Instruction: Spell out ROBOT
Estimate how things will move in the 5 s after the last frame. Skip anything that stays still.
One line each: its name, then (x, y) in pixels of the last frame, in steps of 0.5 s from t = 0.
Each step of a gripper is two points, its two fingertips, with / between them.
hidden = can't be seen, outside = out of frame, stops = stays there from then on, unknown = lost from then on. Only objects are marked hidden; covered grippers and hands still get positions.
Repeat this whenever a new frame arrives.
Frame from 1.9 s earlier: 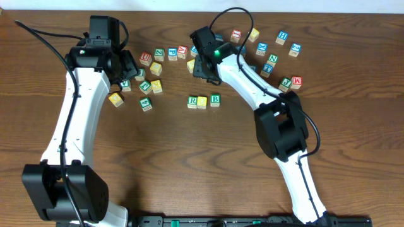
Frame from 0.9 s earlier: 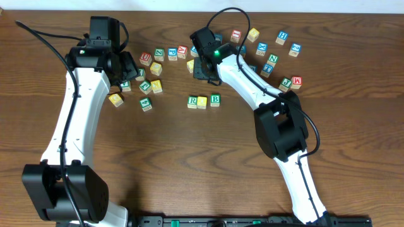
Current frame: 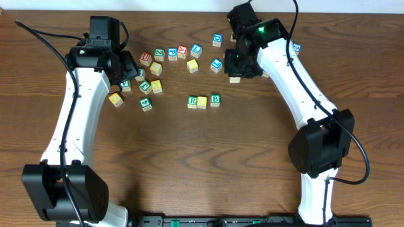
yellow O letter block: (235, 77) (233, 94) (228, 100) stops
robot's right gripper: (232, 74)/(239, 74) (229, 90)/(236, 91) (225, 97)/(232, 97) (223, 95)/(234, 95) (240, 70)/(254, 73) (258, 63)/(275, 70) (263, 63)/(274, 68) (265, 61)/(276, 67) (265, 62)/(276, 67) (264, 68)/(271, 71) (266, 68)/(271, 70)

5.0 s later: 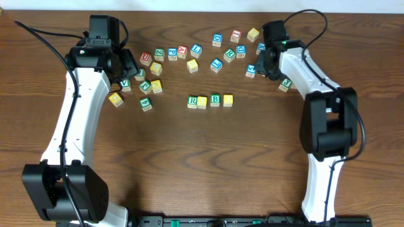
blue T letter block: (266, 71) (255, 80) (244, 89) (241, 96) (242, 102) (242, 103) (242, 103) (242, 103) (239, 102) stops
robot's left gripper: (114, 70)/(135, 61) (114, 70)/(135, 61) (114, 70)/(135, 61) (114, 70)/(135, 61) (115, 70)/(136, 61) (120, 71)/(140, 62) (136, 77)/(149, 72) (164, 86)/(165, 86) (174, 88)/(175, 88) (182, 92)/(183, 91) (192, 95)/(193, 95)
robot's right gripper: (266, 68)/(271, 70) (258, 70)/(264, 71) (235, 91)/(241, 91) (239, 94)/(245, 94) (236, 99)/(249, 99) (242, 94)/(253, 95) (259, 99)/(262, 100) (254, 107)/(254, 107) (247, 103)/(247, 103) (244, 100)/(244, 100) (244, 100)/(244, 100)

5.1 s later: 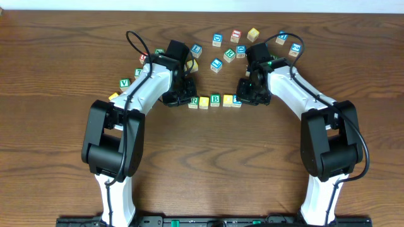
green R letter block: (194, 102) (196, 102) (201, 101) stops
yellow O letter block: (204, 103) (206, 103) (210, 98) stops
green B letter block: (215, 100) (216, 100) (219, 94) (218, 90) (218, 90) (218, 90) (217, 90) (218, 90) (219, 91) (221, 93) (222, 93)
robot's left gripper: (192, 95)/(193, 95) (197, 94)/(197, 94) (202, 95)/(203, 95) (199, 92)/(200, 91) (196, 91)/(196, 91) (170, 66)/(171, 65) (147, 65)/(148, 64) (142, 69)/(143, 69) (142, 70)/(142, 69) (142, 72)/(143, 71) (174, 92)/(175, 91)
robot's right gripper: (244, 100)/(244, 100) (244, 100)/(244, 100) (243, 99)/(243, 99) (241, 99)/(242, 99) (243, 94)/(245, 95) (237, 68)/(241, 69) (208, 69)/(211, 70) (210, 82)/(210, 82) (211, 86)/(211, 86) (212, 89)/(212, 89) (213, 92)/(214, 92)

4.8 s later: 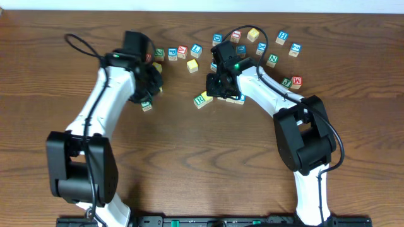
robot's left gripper: (160, 86)/(161, 85) (180, 95)/(180, 94) (182, 96)/(183, 95) (182, 94)/(183, 94) (182, 94)/(183, 93) (180, 92)/(181, 92) (179, 92)/(180, 92) (179, 92)/(180, 92) (182, 91)/(183, 91) (190, 97)/(191, 96) (190, 96)/(191, 96)
robot's right gripper: (213, 91)/(213, 91) (214, 94)/(214, 94) (212, 99)/(212, 99) (210, 101)/(210, 101) (209, 91)/(211, 91) (202, 87)/(203, 87) (201, 92)/(201, 92) (200, 92)/(201, 91) (214, 82)/(217, 82) (212, 92)/(214, 92) (209, 101)/(211, 101)

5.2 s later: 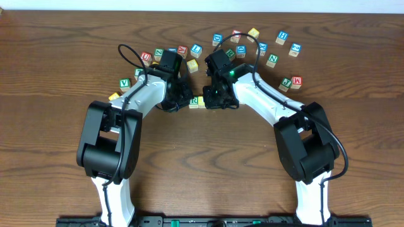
robot's right gripper: (210, 103)/(212, 103) (210, 99)/(211, 99) (210, 98)/(212, 98) (210, 99)/(213, 99) (211, 99)/(215, 99) (213, 99)/(217, 99) (216, 98)/(216, 98) (228, 79)/(228, 79) (234, 83)/(234, 83) (250, 92)/(250, 92) (251, 97)/(251, 97)

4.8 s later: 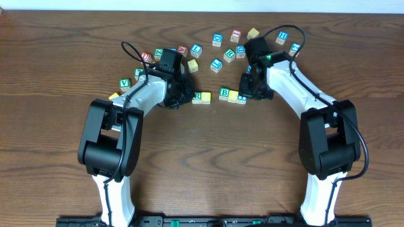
green B letter block: (224, 95) (223, 94) (219, 94) (218, 95) (218, 95) (217, 95) stops
yellow O letter block: (233, 96) (232, 96) (229, 95) (227, 95) (227, 95) stops
blue T letter block: (242, 98) (241, 97) (237, 96) (237, 95) (236, 95) (235, 95) stops
robot's right gripper: (251, 95)/(251, 95) (249, 93)/(249, 93) (244, 89)/(244, 89) (243, 87)/(243, 87) (244, 91)/(244, 91) (243, 92)/(243, 92) (240, 92)/(240, 92) (240, 92)/(241, 92) (236, 76)/(238, 76) (218, 65)/(221, 65) (210, 81)/(212, 81)

